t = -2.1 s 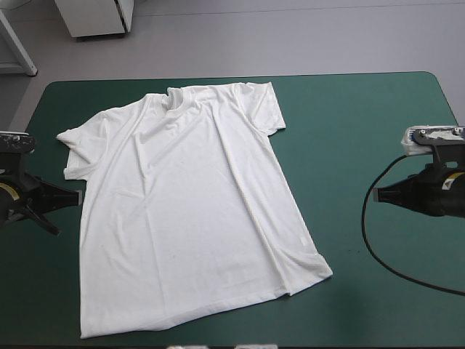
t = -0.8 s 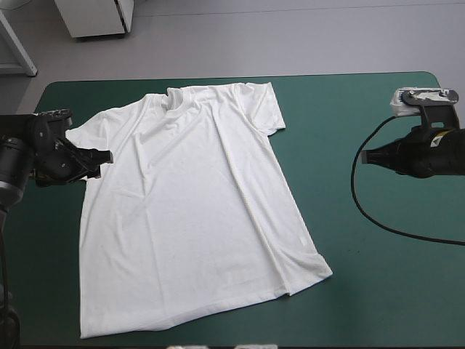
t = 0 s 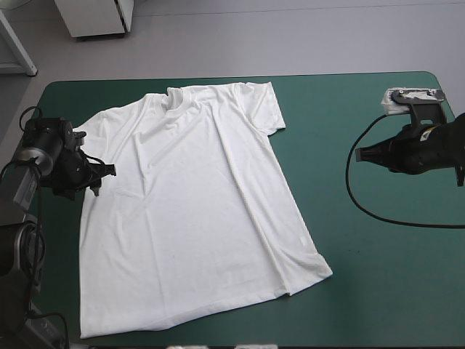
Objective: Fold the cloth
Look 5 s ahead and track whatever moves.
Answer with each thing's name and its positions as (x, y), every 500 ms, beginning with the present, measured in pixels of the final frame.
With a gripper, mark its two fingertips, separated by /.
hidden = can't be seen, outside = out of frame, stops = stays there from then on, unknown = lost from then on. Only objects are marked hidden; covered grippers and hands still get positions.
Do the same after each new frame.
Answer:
white T-shirt: (187, 204) (187, 204) (187, 204) (187, 204) (187, 204) (187, 204) (188, 203) (191, 189) (203, 158) (229, 132) (245, 126)
left gripper: (71, 198)/(97, 195) (78, 201)/(100, 196) (84, 200)/(99, 196) (90, 198)/(99, 196) (95, 196)/(99, 196) (95, 196)/(99, 196) (94, 193)/(98, 192) (81, 144)/(85, 143) (72, 103)/(76, 102) (81, 63)/(86, 63) (102, 44)/(107, 44)
right gripper: (375, 159)/(413, 161) (374, 159)/(411, 161) (337, 161)/(368, 160) (298, 162)/(325, 158) (261, 164)/(282, 156) (261, 160)/(278, 155) (266, 154)/(270, 153) (278, 124)/(283, 123) (312, 84)/(316, 83) (356, 66)/(361, 66) (369, 63)/(374, 63)

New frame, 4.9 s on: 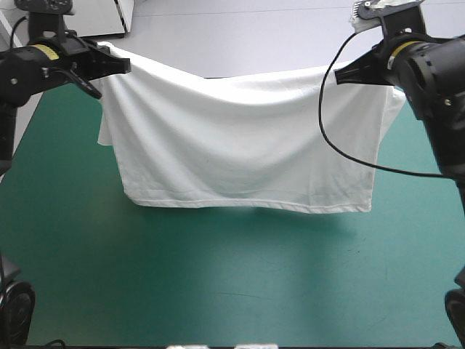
white T-shirt: (246, 135) (244, 76) (247, 115) (250, 152) (245, 198) (243, 220) stops
left gripper: (100, 49)/(105, 49) (108, 13)/(113, 13) (130, 86)/(135, 85) (134, 173)/(138, 172) (124, 256)/(128, 256) (110, 273)/(121, 273) (73, 238)/(107, 238) (85, 221)/(116, 218) (98, 210)/(123, 207) (110, 208)/(117, 207) (138, 195)/(143, 195)
right gripper: (369, 67)/(374, 66) (366, 44)/(371, 44) (358, 116)/(363, 116) (358, 192)/(362, 192) (361, 249)/(366, 249) (361, 264)/(372, 264) (373, 224)/(404, 226) stops

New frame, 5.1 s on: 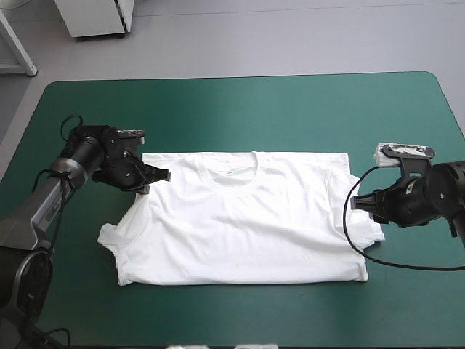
left gripper: (142, 193)/(147, 193) (174, 200)/(178, 200) (173, 205)/(186, 205) (151, 196)/(182, 201) (116, 199)/(147, 204) (114, 212)/(142, 216) (114, 212)/(142, 216) (113, 212)/(142, 216) (109, 212)/(139, 215) (106, 212)/(136, 214) (107, 229)/(136, 230)
right gripper: (375, 222)/(405, 225) (375, 222)/(405, 225) (375, 222)/(405, 225) (382, 217)/(409, 223) (375, 214)/(399, 220) (368, 233)/(386, 236) (365, 231)/(372, 233) (357, 222)/(364, 224) (352, 223)/(366, 225) (347, 224)/(369, 227) (350, 228)/(377, 231)

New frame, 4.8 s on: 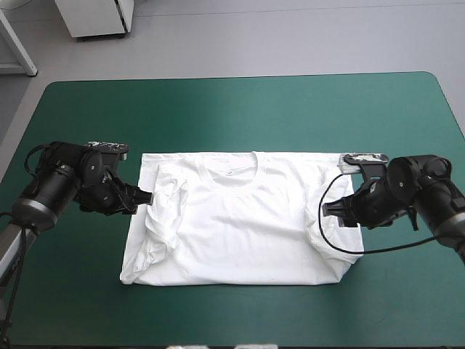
white T-shirt: (244, 220) (244, 220) (244, 220) (244, 220) (244, 219) (244, 219) (244, 214) (243, 208) (243, 201) (245, 176) (245, 170)
left gripper: (104, 212)/(134, 213) (111, 259)/(140, 260) (120, 278)/(141, 278) (130, 280)/(140, 278) (135, 279)/(140, 278) (136, 279)/(140, 278) (135, 266)/(140, 266) (134, 251)/(139, 250) (133, 232)/(138, 232) (138, 173)/(142, 173) (154, 141)/(159, 141)
right gripper: (344, 225)/(371, 228) (359, 233)/(387, 237) (365, 237)/(394, 240) (367, 238)/(395, 241) (360, 262)/(387, 266) (341, 264)/(368, 267) (341, 252)/(361, 255) (344, 239)/(356, 240) (348, 223)/(352, 224) (352, 184)/(357, 184) (348, 154)/(353, 155)

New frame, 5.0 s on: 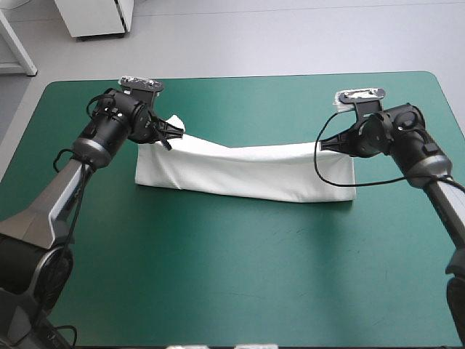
white T-shirt: (245, 169) (245, 171) (245, 172) (245, 172) (245, 172) (245, 172) (245, 172) (244, 172) (242, 170) (238, 162) (229, 157)
left gripper: (155, 139)/(160, 140) (166, 148)/(170, 149) (164, 152)/(178, 154) (166, 146)/(189, 150) (193, 154)/(214, 159) (230, 174)/(240, 177) (238, 181)/(242, 182) (238, 181)/(242, 182) (238, 181)/(242, 182) (238, 181)/(242, 182) (221, 187)/(226, 189)
right gripper: (348, 153)/(352, 153) (342, 154)/(346, 154) (335, 157)/(349, 158) (343, 152)/(361, 153) (349, 150)/(369, 152) (363, 147)/(381, 151) (367, 159)/(383, 166) (345, 177)/(355, 181) (331, 180)/(334, 182) (317, 151)/(319, 154) (291, 136)/(294, 138)

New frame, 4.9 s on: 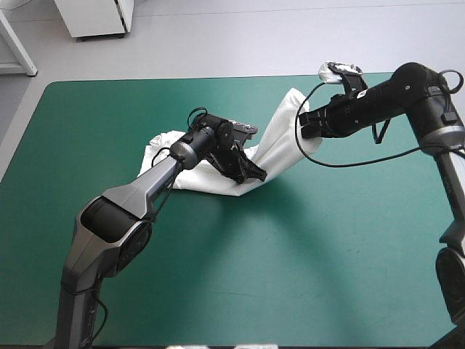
white T-shirt: (232, 156) (222, 159) (209, 161) (197, 162) (195, 164) (195, 164) (195, 164) (195, 164) (197, 164) (262, 166) (327, 168)
left gripper: (238, 181)/(242, 182) (183, 202)/(188, 203) (142, 220)/(147, 221) (132, 227)/(136, 228) stops
right gripper: (302, 135)/(304, 137) (268, 138)/(271, 141) (224, 142)/(227, 145) (177, 156)/(181, 158) (169, 171)/(177, 172) (181, 166)/(195, 165) (209, 166)/(224, 163) (229, 179)/(246, 175) (230, 181)/(248, 178) (300, 182)/(313, 180) (370, 184)/(377, 182)

